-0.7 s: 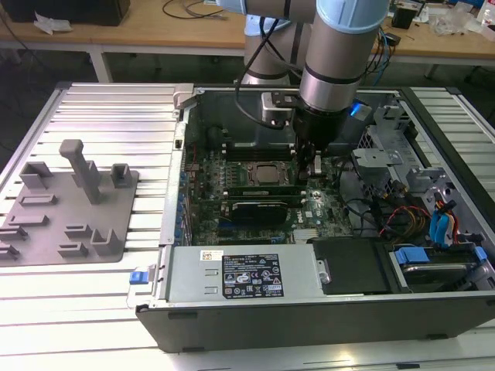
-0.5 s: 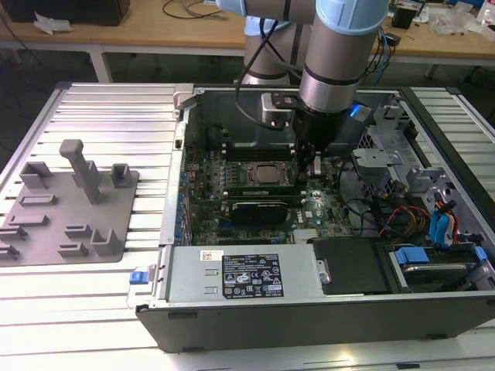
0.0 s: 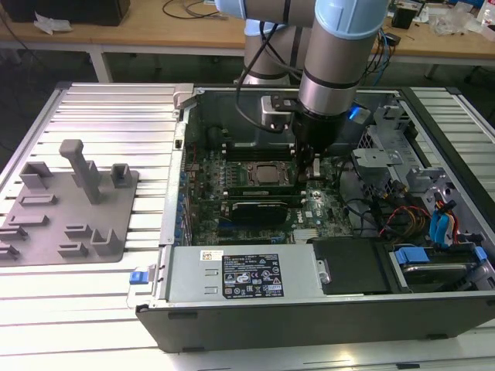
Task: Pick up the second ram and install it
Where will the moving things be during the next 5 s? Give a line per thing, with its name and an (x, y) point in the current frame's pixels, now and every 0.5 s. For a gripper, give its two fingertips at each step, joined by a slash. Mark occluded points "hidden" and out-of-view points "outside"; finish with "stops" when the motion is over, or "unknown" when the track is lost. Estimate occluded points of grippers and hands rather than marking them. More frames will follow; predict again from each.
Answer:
gripper: (297, 195)/(297, 195) (296, 196)/(296, 196) (296, 197)/(296, 197) (297, 194)/(297, 194) (299, 187)/(299, 187) (299, 186)/(299, 186) (297, 186)/(297, 186) (293, 187)/(293, 187) (286, 187)/(286, 187) (279, 187)/(279, 187) (274, 187)/(274, 187)

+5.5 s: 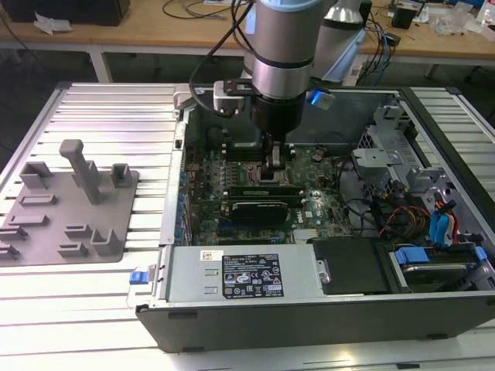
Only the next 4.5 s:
gripper: (265, 187)/(265, 187) (258, 187)/(258, 187) (251, 190)/(251, 190) (248, 193)/(248, 193) (247, 194)/(247, 194) (246, 195)/(246, 195) (246, 196)/(246, 196) (247, 190)/(247, 190) (261, 189)/(261, 189) (266, 190)/(266, 190)

